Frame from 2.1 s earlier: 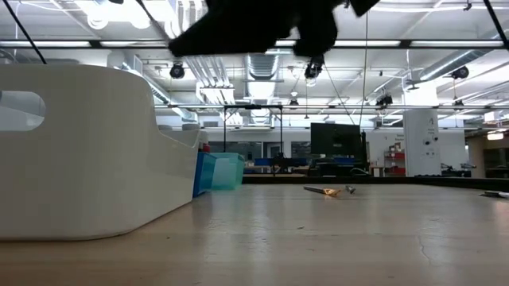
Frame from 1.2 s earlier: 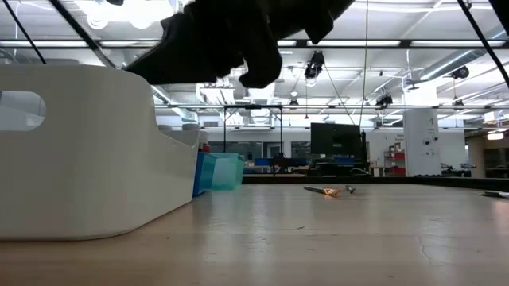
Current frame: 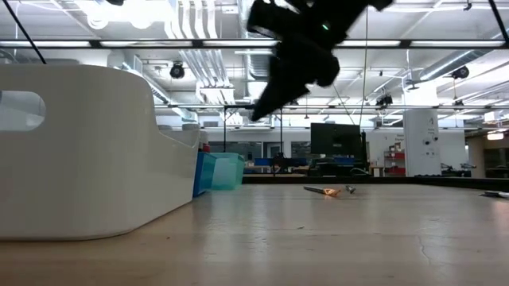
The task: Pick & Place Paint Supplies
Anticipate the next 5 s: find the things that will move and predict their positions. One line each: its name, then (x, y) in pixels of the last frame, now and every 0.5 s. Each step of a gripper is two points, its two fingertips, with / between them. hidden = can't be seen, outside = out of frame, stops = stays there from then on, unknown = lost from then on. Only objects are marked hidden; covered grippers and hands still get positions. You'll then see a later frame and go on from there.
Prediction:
paintbrush with orange bristles: (322, 191) (322, 191) (322, 191) (307, 170) (283, 136) (258, 102) (197, 92) (136, 83) (88, 77) (91, 83) hidden
robot's right gripper: (251, 119)/(251, 116) (301, 142)/(314, 145) (322, 176)/(337, 178) (327, 207)/(342, 207) (325, 196)/(325, 196) (310, 125)/(310, 125) (235, 60)/(235, 60) (150, 80)/(150, 80) (155, 106)/(155, 106) (165, 122)/(165, 121) (194, 127)/(186, 121)

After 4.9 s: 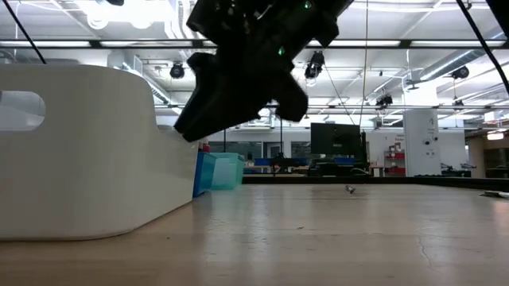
flat black paintbrush: (497, 195) (497, 195) (497, 195) (497, 195) (497, 195) (466, 180) (388, 142) (309, 105) (226, 74) (134, 51) (124, 75)
robot's right gripper: (185, 136)/(178, 129) (312, 120)/(302, 120) (456, 137)/(461, 125) (488, 157)/(504, 152) (503, 194)/outside (494, 199)/outside (467, 194)/(468, 194) (323, 90)/(324, 90) (173, 54)/(173, 54) outside (77, 40)/(77, 40)

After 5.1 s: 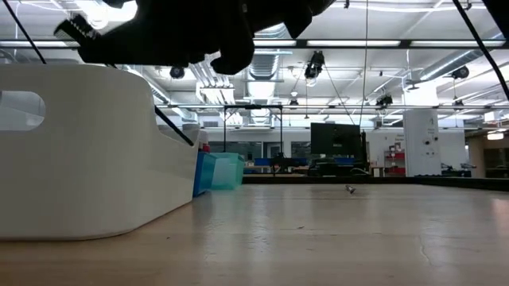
slim paintbrush with silver ferrule: (350, 189) (350, 189) (350, 189) (350, 189) (350, 189) (350, 189) (350, 189) (348, 189) (338, 185) (307, 161) (236, 91)
robot's right gripper: (85, 51)/(85, 51) (91, 58)/(91, 59) (99, 47)/(96, 50) (278, 129)/(278, 123) (340, 131)/(351, 128) (330, 146)/(345, 152) (345, 179)/(360, 183) (340, 192)/(355, 195) (348, 204)/(349, 204) (341, 173)/(341, 173) (291, 96)/(291, 96)

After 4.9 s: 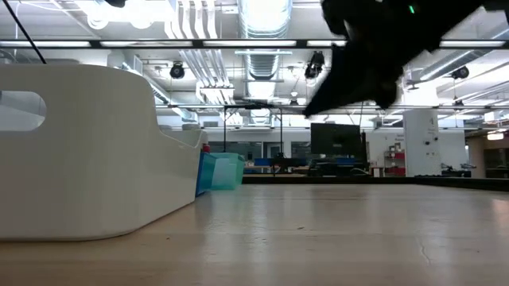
slim paintbrush with silver ferrule: (251, 107) (178, 27) (122, 77) (91, 105) hidden hidden hidden hidden hidden hidden hidden
robot's right gripper: (306, 119)/(306, 119) (245, 54)/(245, 54) (176, 97)/(176, 97) (183, 119)/(183, 119) (175, 110)/(174, 110) (169, 98)/(168, 97) (188, 109)/(179, 98) (275, 61)/(267, 63) (344, 48)/(343, 49) (363, 21)/(363, 21) (376, 49)/(376, 49)

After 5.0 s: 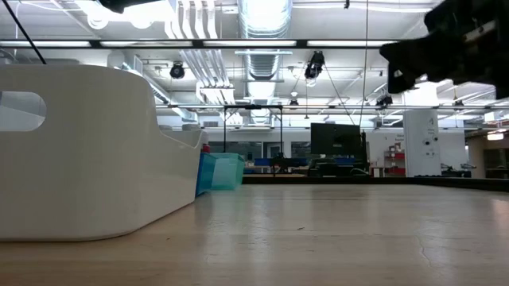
robot's left gripper: outside outside outside (169, 4)/outside (141, 37)/(140, 35) (139, 69)/(139, 69) (136, 83)/(136, 83) (130, 96)/(128, 95) stops
robot's right gripper: (376, 49)/(376, 49) (395, 57)/(395, 57) (401, 75)/(401, 75) (401, 83)/(401, 83) (400, 88)/(400, 88) (400, 88)/(400, 88) (401, 93)/(401, 93) stops

